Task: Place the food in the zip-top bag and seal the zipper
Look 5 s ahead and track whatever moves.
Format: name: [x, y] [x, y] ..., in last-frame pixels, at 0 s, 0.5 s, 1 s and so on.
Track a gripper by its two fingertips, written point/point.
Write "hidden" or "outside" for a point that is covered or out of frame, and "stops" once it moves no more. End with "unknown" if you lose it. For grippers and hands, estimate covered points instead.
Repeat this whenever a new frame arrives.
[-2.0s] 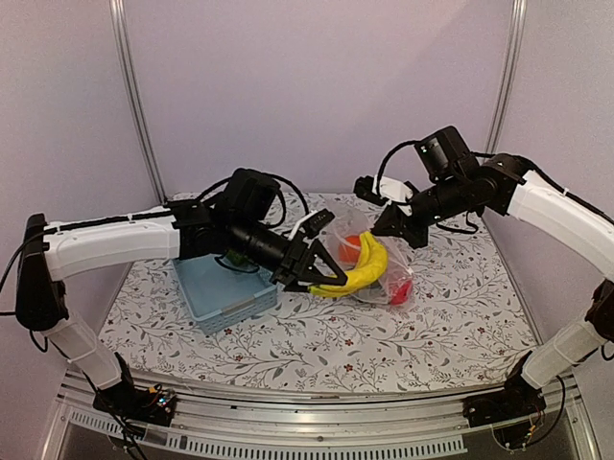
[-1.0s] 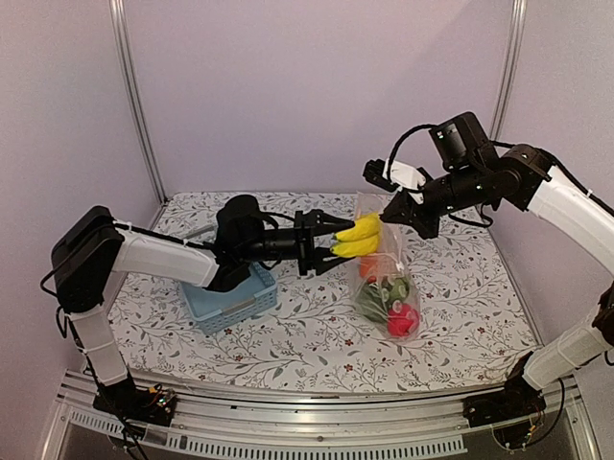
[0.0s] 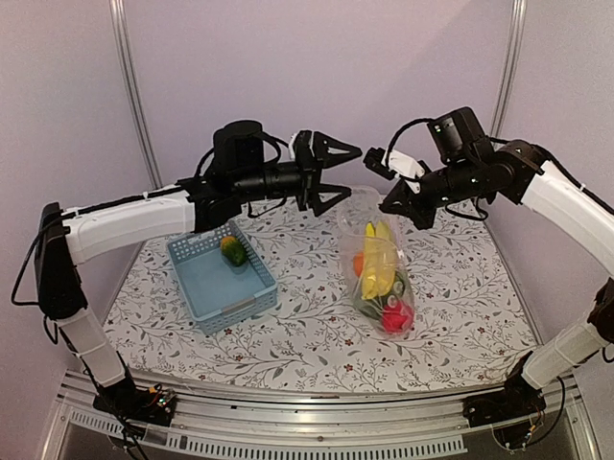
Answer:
yellow banana bunch: [377, 260] [384, 248] [387, 248] [381, 262] [379, 265] [378, 269] [378, 274] [379, 284] [380, 294] [383, 310] [386, 319]
clear zip-top bag: [377, 262] [384, 244] [388, 238] [384, 247] [382, 250] [382, 252] [383, 255] [386, 261] [386, 270] [388, 281] [389, 288]
green-orange mango: [233, 251] [233, 251] [233, 251] [233, 251] [245, 236] [304, 223] [364, 243] [376, 255] [383, 266] hidden hidden
orange fruit: [366, 264] [375, 243] [380, 233] [372, 244] [370, 248] [369, 251] [369, 252] hidden [364, 276] hidden hidden
red fruit: [396, 317] [412, 281] [426, 254] [422, 253] [420, 255] [418, 257] [418, 260] [418, 269] [418, 285] [418, 300] hidden
green leafy vegetable: [372, 300] [391, 267] [409, 242] hidden hidden hidden hidden hidden hidden hidden hidden
dark green vegetable: [396, 285] [404, 254] [403, 233] [386, 238] [383, 239] [381, 243] [381, 243] hidden [377, 264] hidden hidden
robot's left gripper: [349, 190]/[359, 152] [233, 180]/[268, 177] [210, 249]/[235, 246] [226, 259]/[245, 250] [221, 255]/[232, 250] [298, 228]/[308, 228] [358, 273]/[367, 271] [360, 250]/[382, 225] [368, 220]/[401, 235] [385, 281]/[393, 318] [385, 282]/[390, 301]
robot's right gripper: [382, 208]/[382, 208] [425, 154]/[425, 154] [382, 223]/[382, 223] [383, 227]/[383, 227] [387, 224]/[387, 224] [387, 229]/[387, 229] [389, 229]/[389, 229] [393, 235]/[393, 235] [399, 233]/[399, 232] [401, 245]/[401, 245] [402, 253]/[402, 253]

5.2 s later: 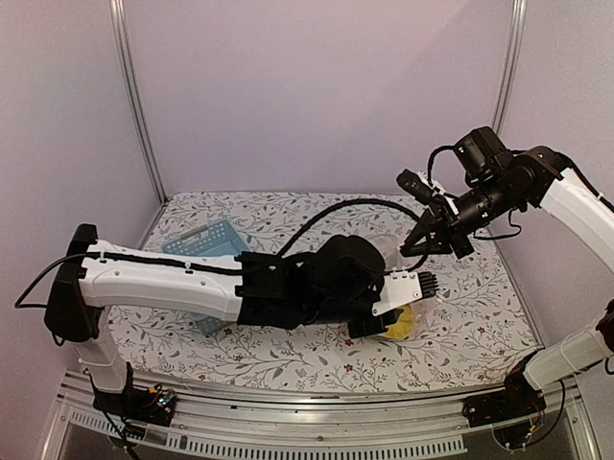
yellow banana bunch: [386, 319] [384, 318] [385, 311] [382, 298] [380, 291] [381, 289] [380, 289] [383, 295] [384, 299] [385, 300] [390, 299]
clear zip-top bag: [389, 288] [388, 287] [387, 282] [382, 275] [380, 271] [380, 269] [378, 270] [379, 277] [380, 281] stops
green-orange mango: hidden hidden hidden [382, 315] [382, 314] [384, 312] [385, 312] [388, 318] [390, 322] [392, 322] [398, 323]
orange fruit: hidden hidden hidden [348, 296] [349, 297] [349, 300] [350, 302] [352, 308] [354, 313] [355, 315] [362, 322]
red fruit: hidden [418, 305] hidden [408, 320] [409, 318] [411, 314] [412, 312] [415, 317] [416, 320] [417, 318] [421, 316]
green leafy vegetable: hidden hidden hidden [370, 312] [371, 312] [374, 312] [375, 312] [377, 319] [379, 323] [380, 323] [385, 325]
robot's left gripper: [396, 292]/[400, 310] [400, 294]/[401, 297] [400, 265]/[400, 265] [376, 240]/[376, 240] [381, 238]/[381, 238] [381, 236]/[381, 236] [374, 203]/[392, 229] [414, 212]/[422, 234] [425, 222]/[430, 237] [426, 233]/[428, 237] [407, 236]/[408, 238]
robot's right gripper: [402, 253]/[402, 253] [401, 255]/[401, 254] [411, 228]/[409, 215] [425, 246]/[423, 231] [422, 247]/[421, 237] [415, 238]/[415, 237] [418, 240]/[418, 240] [422, 248]/[422, 248] [423, 250]/[423, 250] [424, 250]/[424, 250] [429, 239]/[429, 239]

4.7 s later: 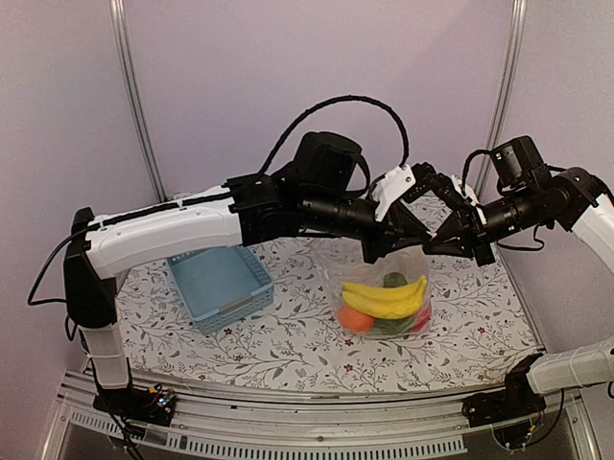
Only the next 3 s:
yellow banana bunch: [386, 300] [392, 299] [391, 294] [388, 290] [387, 248] [373, 261] [358, 277]
clear zip-top bag: [378, 284] [387, 286] [381, 279] [377, 273] [379, 235] [366, 251] [353, 270]
green-orange mango: [392, 322] [402, 323] [402, 318] [400, 315] [403, 275] [383, 265] [362, 258]
orange fruit: [356, 316] [365, 326] [369, 325] [367, 322] [367, 278] [352, 269] [336, 262]
red fruit: [417, 317] [423, 315] [416, 305] [414, 303] [423, 274] [402, 258] [381, 244]
green leafy vegetable: [381, 323] [388, 327] [387, 324] [385, 321] [380, 293] [360, 267] [340, 243]
dark green vegetable: [394, 283] [392, 287] [384, 285] [382, 283] [386, 249] [372, 245] [357, 243]
robot's left gripper: [425, 235]/[426, 237] [380, 240]/[381, 242] [324, 258]/[325, 259] [302, 258]/[303, 259] [305, 209]/[306, 210] [313, 231]/[317, 239] [239, 194]/[270, 224]
robot's right gripper: [424, 250]/[424, 250] [430, 231]/[430, 231] [429, 219]/[429, 219] [427, 215]/[427, 215] [417, 174]/[417, 174] [407, 228]/[408, 221] [438, 213]/[457, 187]

